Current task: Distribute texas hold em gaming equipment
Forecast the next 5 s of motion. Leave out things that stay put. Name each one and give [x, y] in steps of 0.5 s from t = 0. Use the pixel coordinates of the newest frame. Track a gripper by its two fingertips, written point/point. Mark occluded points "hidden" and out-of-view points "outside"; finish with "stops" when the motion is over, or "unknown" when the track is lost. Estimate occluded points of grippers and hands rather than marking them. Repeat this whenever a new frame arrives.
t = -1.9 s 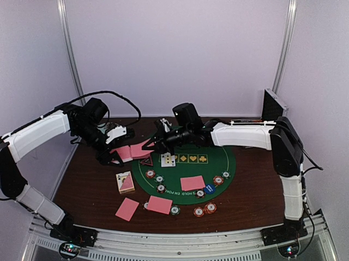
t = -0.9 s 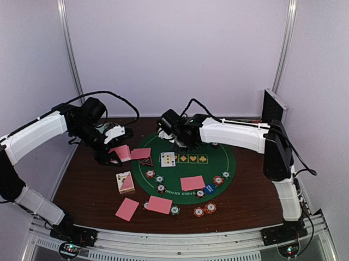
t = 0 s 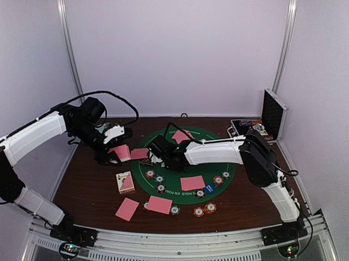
pink-backed court card: [120, 152] [120, 152] [120, 152] [120, 152] [121, 153] [121, 152] [122, 151] [122, 151] [126, 150] [142, 145] [169, 133]
robot's right gripper: [174, 154]/[174, 153] [177, 165]/[178, 155] [173, 162]/[181, 142] [172, 141]/[191, 128] [147, 142]/[166, 147] [133, 146]/[149, 156] [123, 149]/[136, 161] [120, 151]/[130, 161] [129, 149]/[135, 155] [139, 147]/[140, 148] [168, 134]/[168, 134]

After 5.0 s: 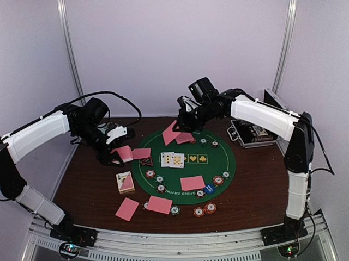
pink-backed court card: [171, 133] hidden hidden hidden hidden [185, 159] stops
robot's right gripper: [173, 131]/[173, 131] [186, 138]/[186, 138] [183, 143]/[183, 143] [183, 155]/[183, 152] [182, 165]/[184, 146] [176, 130]/[192, 114] [154, 132]/[173, 133] [136, 140]/[152, 151] [131, 148]/[144, 159] [122, 148]/[133, 160] [118, 151]/[128, 162]

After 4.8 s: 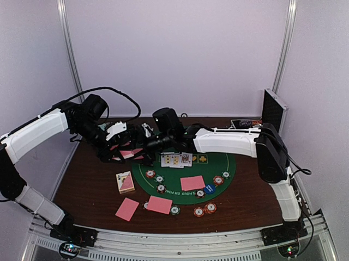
pink-backed playing card: [122, 150] [124, 150] [126, 150] [130, 149] [137, 147] [147, 144] [177, 141] [201, 145] [203, 152] [202, 154] [202, 155]
robot's right gripper: [118, 149]/[129, 161] [121, 151]/[129, 161] [128, 149]/[133, 155] [133, 148]/[136, 152] [137, 147]/[137, 147] [149, 144]/[149, 144] [182, 134]/[182, 134] [202, 149]/[202, 149] [204, 151]/[204, 151] [203, 149]/[212, 154] [195, 134]/[210, 141]

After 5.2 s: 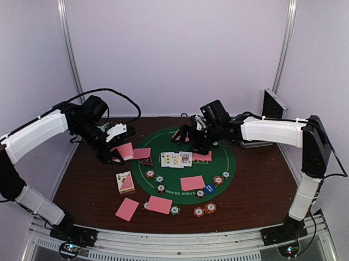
deck of pink-backed cards: [123, 152] [123, 152] [123, 152] [123, 153] [123, 153] [123, 153] [123, 153] [122, 156] [117, 161] [114, 166] [108, 171]
pink-backed playing card: [123, 151] [123, 151] [123, 151] [124, 151] [127, 151] [130, 150] [141, 147] [178, 141] [199, 150] [202, 158] [202, 162]
robot's left gripper: [123, 152]/[124, 164] [123, 152]/[124, 164] [123, 152]/[124, 164] [123, 152]/[124, 164] [123, 152]/[124, 164] [123, 152]/[124, 164] [123, 152]/[124, 164] [122, 154]/[123, 166] [116, 159]/[118, 170] [113, 165]/[115, 175] [107, 170]/[110, 180]
robot's right gripper: [172, 141]/[189, 150] [134, 145]/[147, 157] [124, 148]/[136, 162] [119, 152]/[130, 163] [128, 150]/[134, 157] [133, 150]/[135, 152] [143, 146]/[143, 146] [185, 139]/[185, 139] [203, 149]/[203, 149] [205, 158]/[206, 160] [204, 154]/[216, 162]

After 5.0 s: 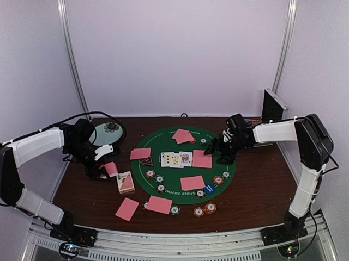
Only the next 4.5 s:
deck of pink-backed cards: [108, 171] [105, 182] [106, 185] [106, 189] stops
robot's left gripper: [107, 170]/[110, 180] [103, 180]/[105, 191] [105, 183]/[107, 194] [106, 181]/[107, 196] [104, 155]/[110, 170] [94, 148]/[108, 155] [92, 148]/[107, 153] [89, 151]/[105, 154] stops
robot's right gripper: [204, 154]/[216, 162] [208, 134]/[223, 144] [212, 139]/[226, 150] [213, 137]/[228, 149] [226, 131]/[244, 139] [267, 136]/[289, 138] [274, 149]/[293, 153] [260, 145]/[279, 146] [264, 140]/[282, 142] [263, 140]/[282, 142]

